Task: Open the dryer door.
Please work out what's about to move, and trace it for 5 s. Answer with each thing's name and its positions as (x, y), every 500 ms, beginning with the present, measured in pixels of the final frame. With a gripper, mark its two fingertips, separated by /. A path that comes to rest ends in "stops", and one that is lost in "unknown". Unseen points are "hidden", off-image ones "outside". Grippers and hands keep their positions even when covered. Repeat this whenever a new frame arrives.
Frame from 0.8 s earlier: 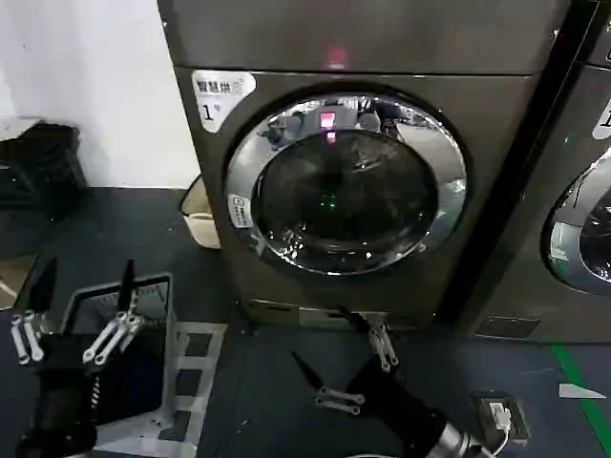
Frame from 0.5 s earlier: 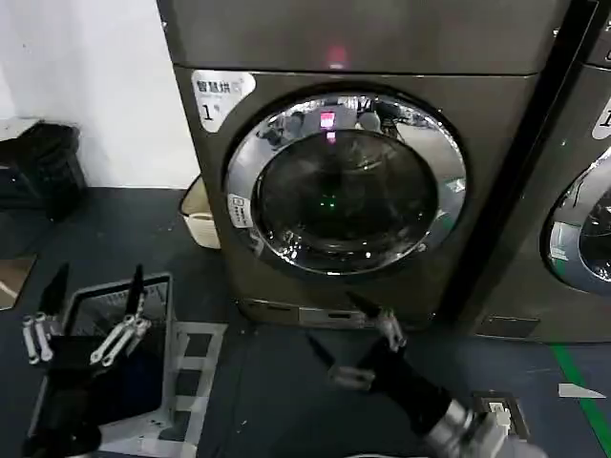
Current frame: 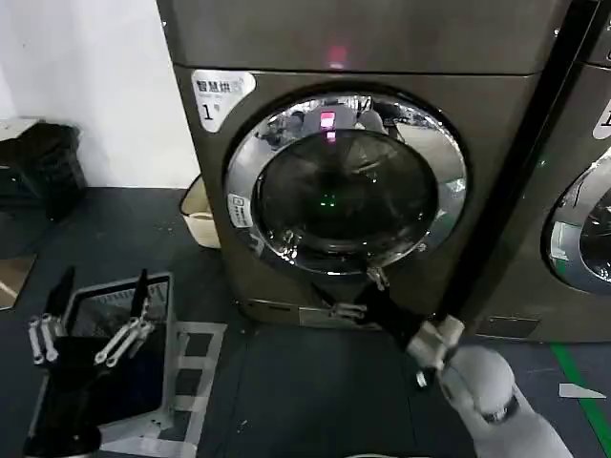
round chrome and glass dryer door: (346, 184) (346, 184) (346, 184) (346, 184) (343, 188) (343, 202) (348, 226) (351, 234) (359, 245) (412, 263) (477, 282)
left gripper: (73, 266)/(145, 268) (73, 269)/(144, 271) (72, 271)/(142, 273) (67, 270)/(137, 271) (57, 264)/(123, 263) (93, 232)/(143, 236) (140, 195)/(177, 199) (212, 212)/(243, 231) (271, 233)/(297, 263) (333, 251)/(361, 285) (396, 269)/(429, 306)
right gripper: (311, 284)/(351, 256) (274, 265)/(313, 237) (248, 246)/(282, 219) (231, 236)/(261, 208) (222, 250)/(251, 213) (231, 285)/(254, 241) (263, 338)/(263, 284) (337, 341)/(334, 291) (452, 299)/(462, 259) outside outside

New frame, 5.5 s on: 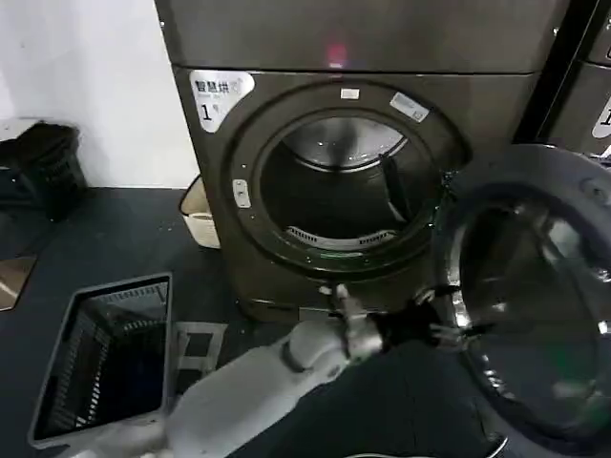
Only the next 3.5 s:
round chrome and glass dryer door: (541, 302) (552, 282) (564, 262) (568, 254) stops
left gripper: (460, 287)/(496, 326) (490, 278)/(529, 318) (520, 270)/(561, 310) (470, 256)/(510, 308) (359, 259)/(390, 308) (262, 281)/(279, 328) (179, 310)/(181, 363) (129, 327)/(122, 385)

